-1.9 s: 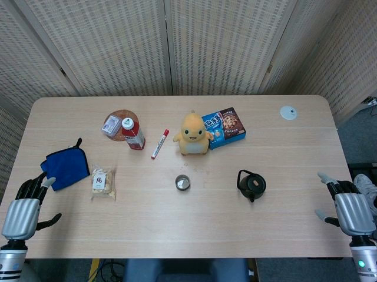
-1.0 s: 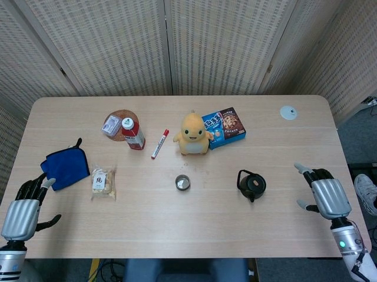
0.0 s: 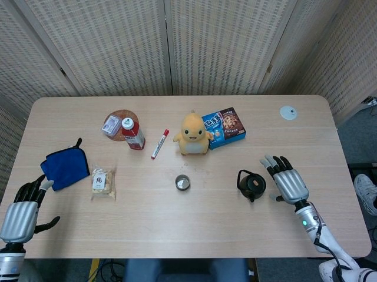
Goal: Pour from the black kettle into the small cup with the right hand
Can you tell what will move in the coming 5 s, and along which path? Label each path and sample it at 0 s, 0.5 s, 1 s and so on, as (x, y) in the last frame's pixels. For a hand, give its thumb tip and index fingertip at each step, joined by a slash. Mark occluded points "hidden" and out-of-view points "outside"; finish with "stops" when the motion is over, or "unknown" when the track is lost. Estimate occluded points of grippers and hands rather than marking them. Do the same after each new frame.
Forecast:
black kettle: (252, 185) (250, 184) (245, 180) stops
left robot hand: (59, 217)/(54, 181) (59, 218)/(52, 182) (57, 219)/(50, 182) (55, 219)/(49, 182) (55, 219)/(48, 182) stops
right robot hand: (271, 196)/(260, 160) (264, 194)/(252, 158) (254, 190)/(241, 155) (245, 187)/(233, 152) (238, 181)/(227, 146) (232, 173)/(221, 143) (231, 171)/(221, 145) (233, 170)/(223, 144) (241, 174)/(231, 147) (246, 187)/(234, 159) (253, 197)/(239, 170)

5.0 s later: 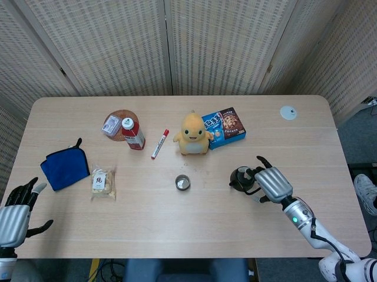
left robot hand: (52, 220)/(46, 184) (53, 222)/(47, 185) (54, 222)/(47, 185) (58, 222)/(48, 185) (63, 222)/(48, 186) (63, 222)/(47, 187) stops
right robot hand: (253, 197)/(239, 170) (254, 202)/(246, 176) (253, 201)/(245, 175) (245, 202)/(245, 175) (244, 202)/(245, 175) (243, 203)/(245, 175) (244, 205)/(245, 179) (245, 208)/(245, 184) (248, 210)/(246, 187) (246, 203)/(246, 178) (241, 193)/(243, 173)

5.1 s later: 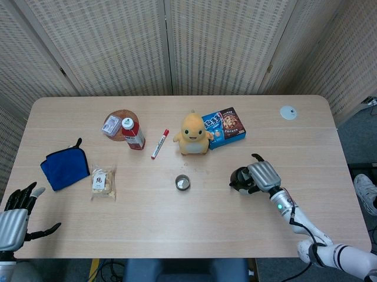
black kettle: (243, 179) (244, 180) (245, 180) (241, 177) (232, 174) (219, 172) (206, 169) (198, 167) (194, 164) stops
left robot hand: (61, 223)/(45, 188) (59, 224)/(43, 189) (58, 224)/(41, 189) (57, 225)/(40, 189) (55, 225)/(38, 190) (54, 226)/(36, 191) (52, 227)/(34, 193) (50, 229)/(31, 194) (48, 230)/(29, 195) (46, 231)/(26, 197) (44, 232)/(23, 199)
right robot hand: (240, 190)/(242, 172) (237, 188)/(241, 171) (234, 184)/(241, 170) (228, 178)/(238, 167) (219, 171)/(227, 164) (206, 169)/(213, 162) (193, 168)/(199, 161) (183, 169)/(188, 162) (179, 170)/(184, 163) (176, 172)/(181, 164) (175, 173)/(180, 165)

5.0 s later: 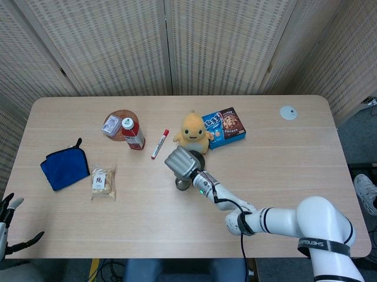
black kettle: (192, 162) (191, 162) (191, 161) (191, 161) (191, 161) (191, 161) (192, 161) (192, 162) (191, 164) (192, 170) (208, 178)
left robot hand: (44, 232)/(23, 199) (43, 233)/(23, 199) (43, 233)/(23, 199) (43, 233)/(22, 200) (42, 234)/(21, 200) (41, 234)/(20, 200) (41, 234)/(19, 200) (41, 234)/(19, 200) (40, 233)/(19, 200) (44, 232)/(23, 197) (50, 230)/(31, 195)
right robot hand: (175, 173)/(180, 165) (175, 175)/(179, 166) (175, 175)/(179, 166) (175, 175)/(179, 166) (175, 175)/(179, 167) (175, 176)/(178, 167) (175, 176)/(179, 167) (175, 176)/(179, 167) (173, 175)/(179, 167) (176, 176)/(181, 168) (194, 178)/(198, 170)

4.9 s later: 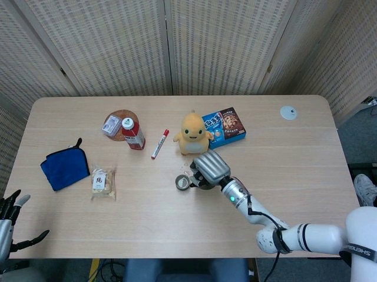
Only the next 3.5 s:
black kettle: (204, 177) (221, 181) (231, 183) (232, 183) stops
left robot hand: (49, 230)/(30, 196) (54, 230)/(37, 195) (59, 229)/(42, 194) (61, 229)/(45, 193) (61, 229)/(45, 193) (60, 227)/(43, 192) (60, 224)/(44, 188) (66, 220)/(51, 185)
right robot hand: (190, 177)/(194, 169) (208, 180)/(212, 172) (221, 184)/(225, 173) (226, 187)/(229, 174) (227, 189)/(229, 177) (229, 189)/(226, 170) (255, 188)/(251, 166) (288, 199)/(288, 176)

